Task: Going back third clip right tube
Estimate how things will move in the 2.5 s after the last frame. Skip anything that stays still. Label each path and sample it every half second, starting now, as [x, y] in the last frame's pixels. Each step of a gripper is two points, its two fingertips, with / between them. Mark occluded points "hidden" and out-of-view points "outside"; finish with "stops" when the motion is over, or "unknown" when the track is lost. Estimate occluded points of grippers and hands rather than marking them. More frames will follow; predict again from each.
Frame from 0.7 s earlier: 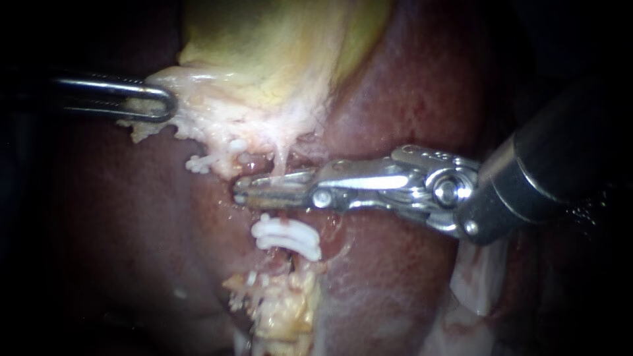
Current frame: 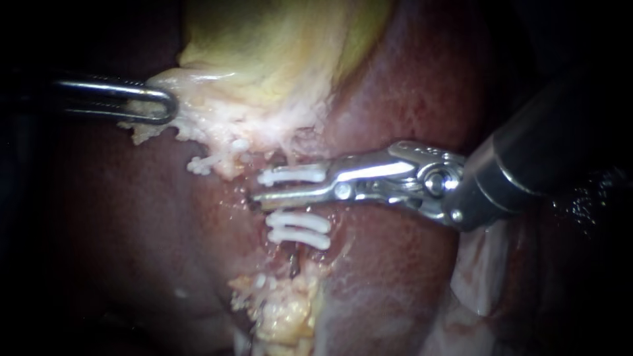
white surgical clip: [292, 176] [288, 176] [286, 177] [293, 177] [304, 178] [313, 178]
white surgical clip: [300, 236] [294, 240] [292, 243] [297, 243] [305, 243] [312, 243]
yellow-green gallbladder: [271, 66] [270, 66] [268, 67] [272, 69] [280, 71] [286, 73]
left gripper: [177, 106]/[171, 101] [176, 107]/[170, 102] [174, 108]/[169, 103] [184, 113]/[178, 108] [200, 120]/[193, 114] [213, 126]/[206, 120]
right gripper: [258, 176]/[251, 202] [288, 170]/[288, 206] [325, 167]/[324, 216] [353, 165]/[351, 221] [371, 166]/[371, 226] [385, 167]/[388, 230]

